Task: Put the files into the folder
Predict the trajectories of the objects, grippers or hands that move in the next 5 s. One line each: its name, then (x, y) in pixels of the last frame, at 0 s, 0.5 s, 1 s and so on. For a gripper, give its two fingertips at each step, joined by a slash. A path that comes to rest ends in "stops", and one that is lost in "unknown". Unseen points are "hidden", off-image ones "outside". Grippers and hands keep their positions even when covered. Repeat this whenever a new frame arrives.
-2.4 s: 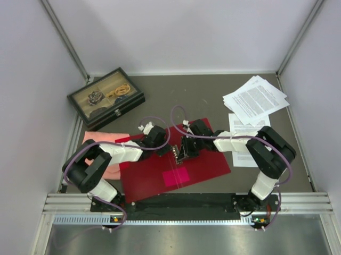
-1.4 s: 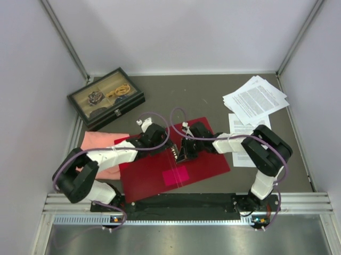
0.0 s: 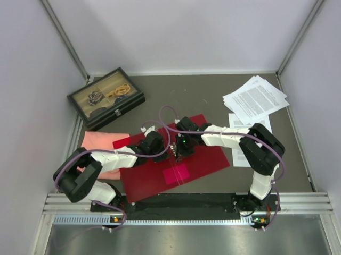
robot's left gripper: (169, 157)/(169, 157) (169, 156)/(169, 156) (167, 157)/(167, 157) (161, 144)/(161, 144) (148, 146)/(148, 146) (155, 152)/(156, 152) (162, 156)/(170, 154) (147, 152)/(155, 149) (152, 159)/(156, 158) (166, 151)/(167, 151) (166, 147)/(167, 147)
robot's right gripper: (178, 158)/(178, 158) (179, 158)/(179, 158) (174, 151)/(175, 151) (167, 151)/(176, 151) (161, 150)/(169, 149) (151, 130)/(159, 128) (176, 157)/(186, 155) (148, 142)/(157, 139) (160, 123)/(171, 122) (197, 118)/(211, 119) (201, 136)/(216, 138)

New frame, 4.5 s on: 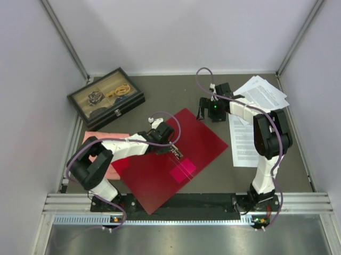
printed sheet with heading: (255, 101) (255, 101) (255, 101) (255, 101) (256, 101) (255, 100) (248, 102) (240, 105) stops
robot's left gripper: (167, 150)/(168, 150) (165, 147)/(167, 147) (182, 130)/(187, 129) (226, 120)/(229, 120) (224, 124)/(227, 124) (218, 123)/(221, 123) (206, 129)/(208, 129) (199, 127)/(202, 127) (219, 115)/(222, 115) (221, 110)/(222, 110) (220, 112)/(221, 111)
robot's right gripper: (197, 120)/(212, 121) (200, 137)/(215, 140) (234, 123)/(248, 133) (245, 120)/(252, 131) (245, 120)/(247, 125) (246, 121)/(246, 122) (243, 114)/(243, 114) (223, 143)/(223, 143) (237, 119)/(244, 130) (234, 117)/(241, 128) (235, 111)/(239, 123)

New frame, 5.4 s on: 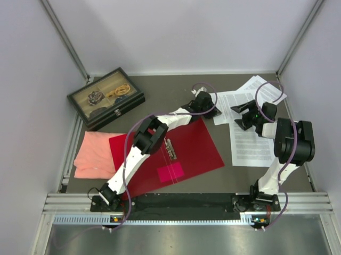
printed sheet with heading: (239, 106) (237, 109) (236, 111) (232, 110) (223, 110) (215, 111) (214, 113) stops
robot's left gripper: (220, 114)/(220, 114) (219, 119)/(219, 119) (219, 122)/(219, 122) (220, 125)/(220, 125) (221, 127)/(221, 127) (221, 128)/(221, 128) (221, 129)/(221, 129) (218, 128)/(220, 127) (209, 121)/(210, 121) stops
robot's right gripper: (231, 108)/(235, 120) (227, 117)/(232, 129) (226, 117)/(231, 128) (223, 115)/(229, 126) (224, 112)/(230, 122) (225, 109)/(233, 119) (224, 111)/(233, 120) (227, 119)/(238, 127) (224, 121)/(236, 128) (216, 118)/(228, 125) (223, 112)/(236, 118)

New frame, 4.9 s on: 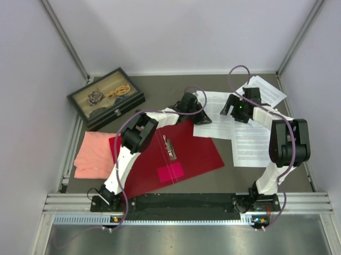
printed sheet with heading: (215, 114) (215, 115) (212, 114) (210, 113) (211, 113) (212, 114) (209, 123) (203, 139) (198, 140) (193, 143) (193, 143)
robot's left gripper: (211, 122)/(211, 122) (211, 123)/(211, 123) (211, 123)/(211, 123) (211, 123)/(211, 123) (211, 124)/(211, 123) (210, 124)/(212, 123) (199, 112)/(205, 111) (185, 133)/(190, 132) stops
robot's right gripper: (221, 113)/(235, 119) (222, 112)/(235, 117) (215, 111)/(226, 117) (210, 113)/(218, 121) (211, 108)/(219, 115) (222, 116)/(222, 116) (217, 118)/(217, 118) (211, 137)/(211, 137) (205, 137)/(205, 137) (199, 139)/(199, 139) (200, 140)/(200, 140)

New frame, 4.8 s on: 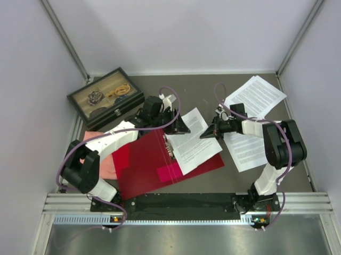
printed sheet: (247, 140) (247, 140) (247, 140) (247, 140) (247, 140) (247, 140) (247, 140) (247, 140) (246, 139) (241, 137) (238, 138)
robot's left gripper: (185, 132)/(190, 131) (185, 133)/(190, 132) (186, 133)/(190, 132) (186, 133)/(190, 132) (185, 133)/(190, 132) (185, 133)/(190, 132) (195, 134)/(200, 133) (229, 139)/(234, 139) (233, 142)/(237, 142) (226, 136)/(229, 136) (226, 136)/(229, 135)
robot's right gripper: (200, 138)/(200, 138) (200, 141)/(200, 141) (201, 144)/(201, 144) (198, 143)/(198, 143) (199, 143)/(202, 145) (198, 140)/(209, 144) (219, 127)/(235, 133) (248, 121)/(263, 131) (258, 127)/(271, 139) (246, 125)/(260, 135) (237, 129)/(250, 139)

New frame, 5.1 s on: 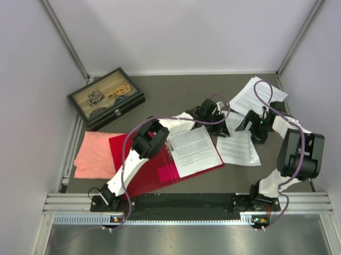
printed sheet: (238, 138) (238, 139) (241, 139) (236, 127) (219, 125) (202, 135) (197, 139) (194, 142) (192, 143) stops
robot's left gripper: (226, 136)/(229, 135) (226, 136)/(229, 136) (226, 136)/(230, 136) (230, 129)/(236, 128) (182, 115)/(188, 115) (172, 117)/(178, 116) (173, 121)/(180, 120) stops
robot's right gripper: (236, 131)/(249, 140) (235, 132)/(248, 142) (249, 143)/(249, 143) (263, 125)/(263, 125) (209, 119)/(209, 119) (206, 131)/(206, 131) (204, 137)/(204, 137) (202, 135)/(202, 135) (198, 138)/(198, 138) stops

